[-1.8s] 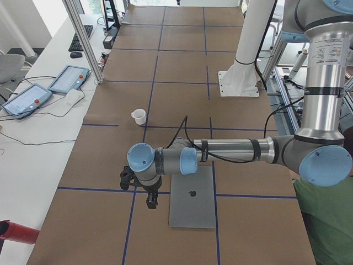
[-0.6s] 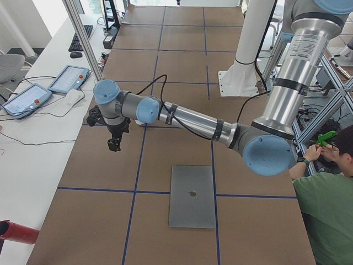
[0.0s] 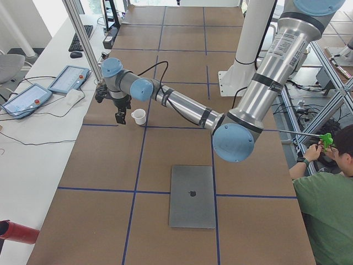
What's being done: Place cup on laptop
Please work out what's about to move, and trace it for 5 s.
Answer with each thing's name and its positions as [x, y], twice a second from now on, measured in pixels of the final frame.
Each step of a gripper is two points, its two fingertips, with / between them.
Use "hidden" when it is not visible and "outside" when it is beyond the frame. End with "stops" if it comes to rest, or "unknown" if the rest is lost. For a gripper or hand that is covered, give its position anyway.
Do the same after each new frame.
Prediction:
white cup: [139, 116] [139, 116] [139, 116] [139, 116] [139, 116] [137, 116] [135, 115] [138, 119] [154, 136] [176, 161] [188, 182]
green-handled rod tool: [313, 137] [324, 137] [321, 139] [318, 140] [325, 139] [325, 139] [325, 139] [322, 141] [319, 144] hidden hidden
robot's left gripper: [124, 123]/[129, 109] [128, 114]/[132, 102] [125, 115]/[130, 104] [128, 120]/[133, 109] [132, 122]/[136, 113] [135, 120]/[136, 117] [131, 118]/[132, 116] [127, 120]/[128, 118] [144, 138]/[144, 136] [169, 168]/[170, 165] [176, 186]/[176, 183]

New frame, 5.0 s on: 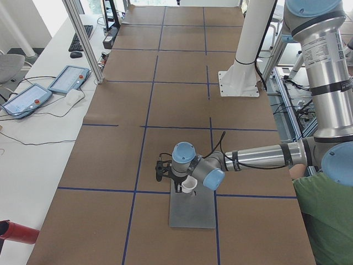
white cup: [189, 184] [190, 186] [191, 189] stops
robot's left gripper: [176, 187]/[176, 184] [178, 191]/[178, 188] [179, 192]/[179, 190] [181, 194]/[181, 191] [182, 196]/[181, 186] [177, 197]/[179, 181] [163, 198]/[168, 181] [156, 201]/[161, 182] [157, 198]/[161, 177] stops

